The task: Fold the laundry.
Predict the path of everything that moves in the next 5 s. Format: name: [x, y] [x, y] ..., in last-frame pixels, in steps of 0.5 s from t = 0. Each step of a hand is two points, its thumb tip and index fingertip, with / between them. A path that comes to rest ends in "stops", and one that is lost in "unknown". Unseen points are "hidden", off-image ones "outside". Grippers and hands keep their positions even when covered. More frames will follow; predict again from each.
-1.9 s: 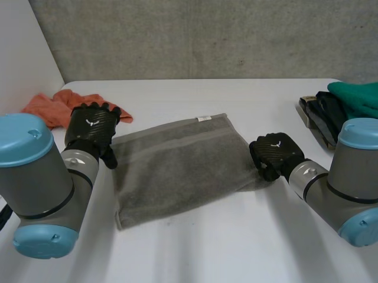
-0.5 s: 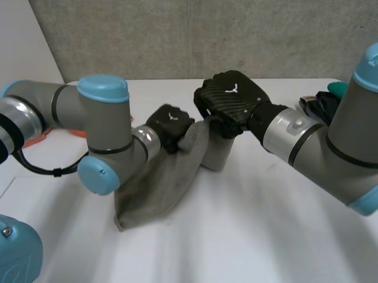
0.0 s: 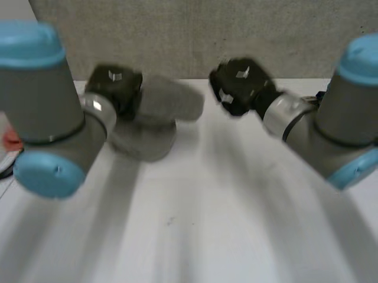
gray towel: [151, 117] [136, 170] [136, 170] [136, 170] [128, 174] [146, 158] [185, 135] [197, 146] [202, 151] [214, 95] [194, 144]
left black robot hand: [131, 115]/[140, 97] [99, 185]/[105, 137] [120, 173]/[130, 137] [141, 162]/[155, 137] [122, 162]/[140, 137] [102, 142]/[119, 115] [98, 122]/[112, 92] [122, 149]/[140, 117] [148, 154]/[164, 132] [129, 54]/[139, 37] [124, 114]/[138, 91]
right black robot hand: [232, 112]/[217, 96] [229, 169]/[211, 133] [242, 172]/[224, 139] [256, 176]/[238, 144] [197, 176]/[175, 149] [188, 148]/[170, 127] [235, 120]/[223, 99] [248, 157]/[234, 124] [239, 179]/[235, 144] [280, 59]/[275, 38] [259, 120]/[243, 104]

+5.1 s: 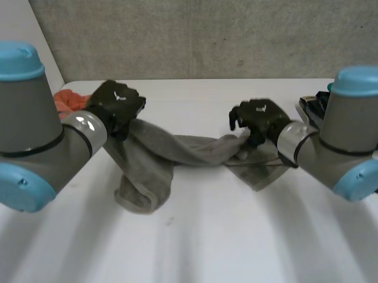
gray towel: [188, 159] [177, 160] [172, 133] [176, 42] [195, 130] [198, 133] [200, 135] [202, 156] [200, 168] [198, 169] [195, 166]
left black robot hand: [124, 136]/[139, 111] [104, 145]/[125, 111] [92, 150]/[111, 115] outside [106, 135]/[113, 120] [102, 136]/[110, 121] [98, 138]/[106, 122] [81, 187]/[97, 167] [81, 187]/[98, 169] [91, 167]/[104, 152] [94, 160]/[106, 146]
right black robot hand: [250, 143]/[233, 127] [272, 152]/[243, 129] [255, 146]/[237, 133] outside [275, 151]/[265, 136] [276, 154]/[259, 136] [277, 156]/[253, 137] [313, 183]/[292, 167] [327, 193]/[306, 169] [316, 215]/[292, 176] [308, 201]/[288, 173]

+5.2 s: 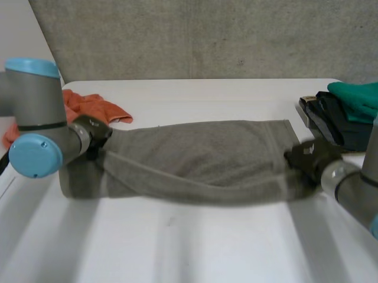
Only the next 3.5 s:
gray towel: [194, 163] [192, 148] [186, 99] [181, 50] [182, 55] [192, 125] [193, 129] [189, 132]
left black robot hand: [94, 157]/[105, 143] [91, 119]/[100, 104] outside outside outside [95, 142]/[104, 125] [90, 148]/[100, 131] [82, 162]/[94, 144]
right black robot hand: [306, 182]/[289, 164] [299, 150]/[287, 125] outside outside outside [281, 154]/[272, 135] [290, 164]/[279, 142] [302, 166]/[294, 156]

